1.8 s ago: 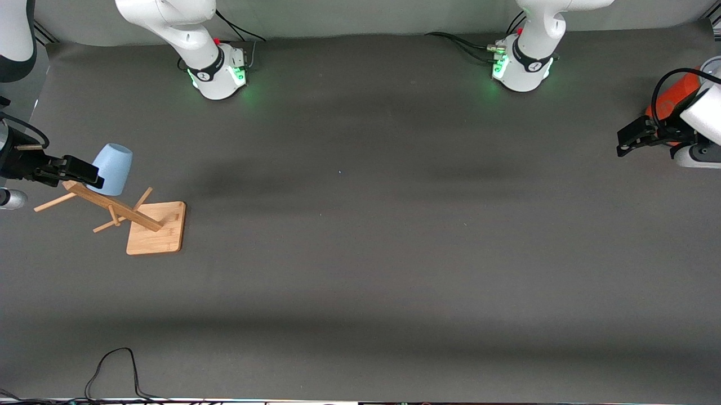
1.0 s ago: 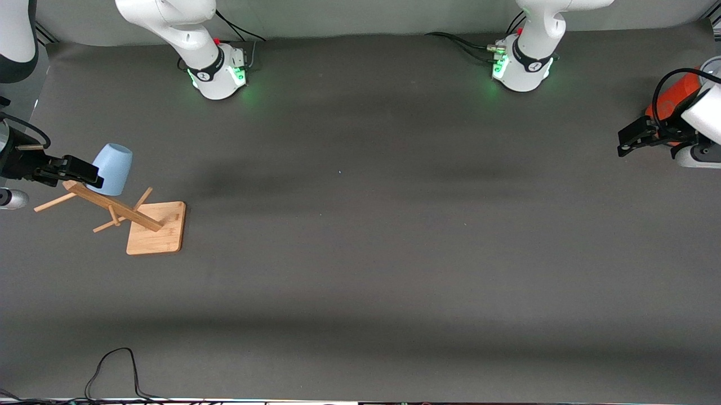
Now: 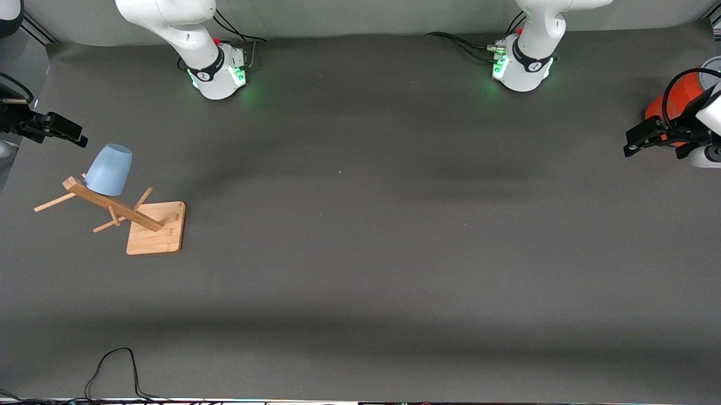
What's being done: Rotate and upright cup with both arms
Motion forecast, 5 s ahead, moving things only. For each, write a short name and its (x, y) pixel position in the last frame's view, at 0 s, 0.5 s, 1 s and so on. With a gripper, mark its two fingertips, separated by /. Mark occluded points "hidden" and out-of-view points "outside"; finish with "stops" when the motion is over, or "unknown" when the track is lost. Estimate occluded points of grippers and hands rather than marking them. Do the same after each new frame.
light blue cup: (109, 169) (109, 169) (109, 169) (109, 169) (109, 169) (109, 168) (105, 156) (121, 129) (199, 129) (282, 132) (348, 143)
robot's right gripper: (45, 139)/(84, 144) (51, 139)/(81, 157) (73, 154)/(99, 174) (96, 163)/(121, 181) (100, 165)/(122, 182) (102, 166)/(121, 182) (98, 155)/(118, 170) (113, 127)/(132, 144) (177, 106)/(192, 128) (269, 109)/(278, 135) (354, 135)/(357, 161)

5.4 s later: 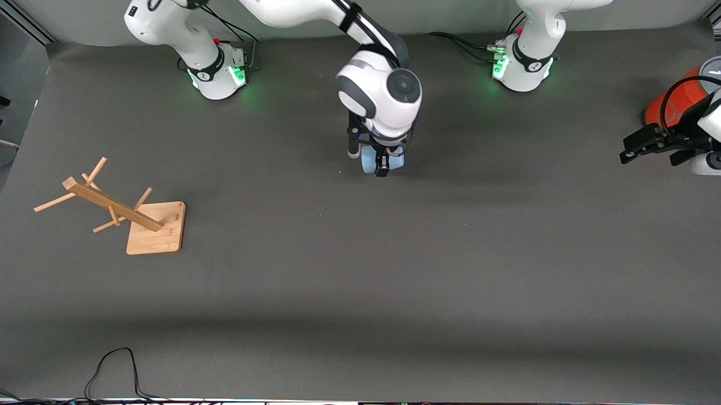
light blue cup: (382, 159) (385, 169) (385, 175) (385, 177) (385, 178) (385, 178) (385, 178) (385, 178) (385, 178) (386, 179) (389, 184)
robot's left gripper: (624, 159)/(670, 161) (623, 165)/(669, 167) (626, 165)/(671, 166) (616, 163)/(660, 166) (590, 162)/(633, 166) (526, 162)/(569, 162) (456, 160)/(497, 152) (394, 172)/(427, 159) (368, 178)/(393, 165) (371, 180)/(391, 169) (391, 178)/(394, 177)
robot's right gripper: (378, 148)/(378, 172) (380, 163)/(378, 185) (381, 164)/(379, 189) (384, 163)/(382, 189) (360, 135)/(362, 167) (281, 136)/(293, 173) (157, 147)/(182, 180) (84, 153)/(118, 174) (55, 175)/(93, 184) (56, 182)/(97, 184) (55, 182)/(96, 183)

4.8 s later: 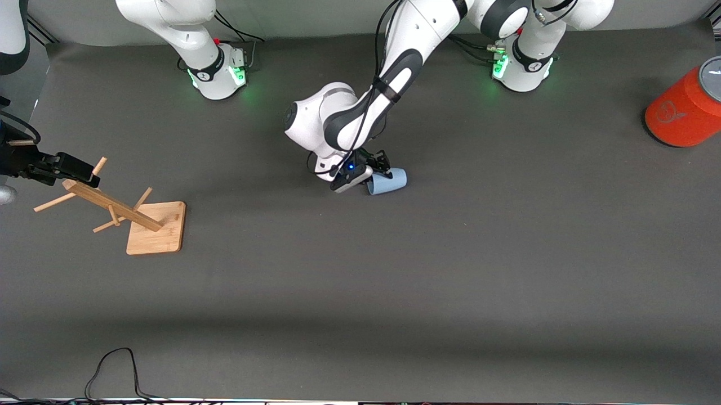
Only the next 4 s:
robot's left gripper: (380, 182)/(391, 175) (399, 182)/(401, 181) (399, 189)/(401, 188) (391, 180)/(394, 179) (380, 175)/(392, 170) (378, 174)/(405, 166) (469, 188)/(510, 183) (604, 165)/(655, 164) (606, 150)/(656, 151)

